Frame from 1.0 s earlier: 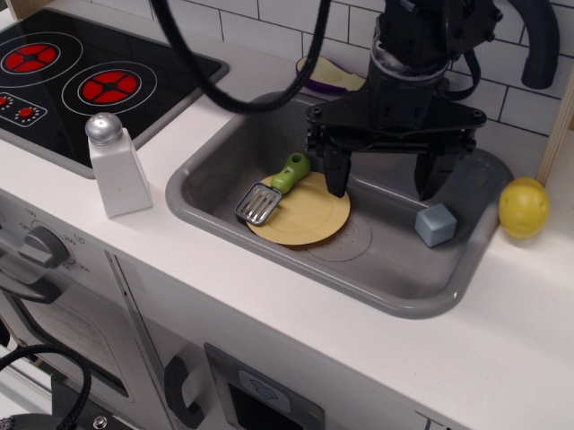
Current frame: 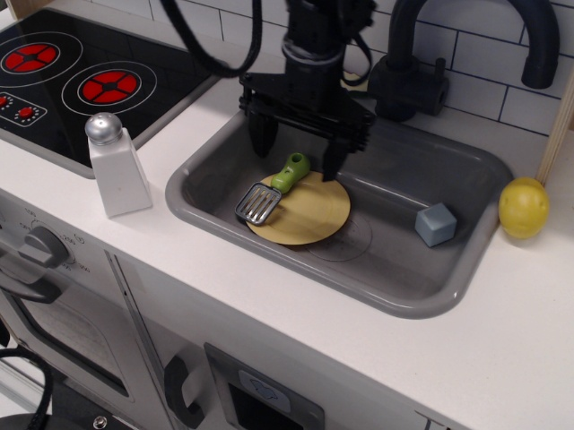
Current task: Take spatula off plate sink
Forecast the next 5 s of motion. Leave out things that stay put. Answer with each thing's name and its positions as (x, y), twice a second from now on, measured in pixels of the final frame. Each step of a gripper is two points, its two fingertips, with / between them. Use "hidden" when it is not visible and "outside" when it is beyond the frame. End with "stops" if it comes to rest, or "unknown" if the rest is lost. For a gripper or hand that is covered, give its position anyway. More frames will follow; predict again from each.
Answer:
green-handled spatula: (273, 189) (273, 189) (273, 189) (273, 188) (273, 179) (272, 168) (294, 177) (351, 215) (397, 259) (397, 266) (396, 266)
black robot gripper: (262, 156)/(328, 180) (248, 153)/(304, 177) (255, 159)/(308, 183) (264, 174)/(314, 198) (266, 171)/(307, 191) (266, 163)/(298, 176) (286, 172)/(314, 180) (336, 208)/(369, 214) (378, 251)/(414, 255) (373, 253)/(414, 258) (354, 213)/(416, 218)

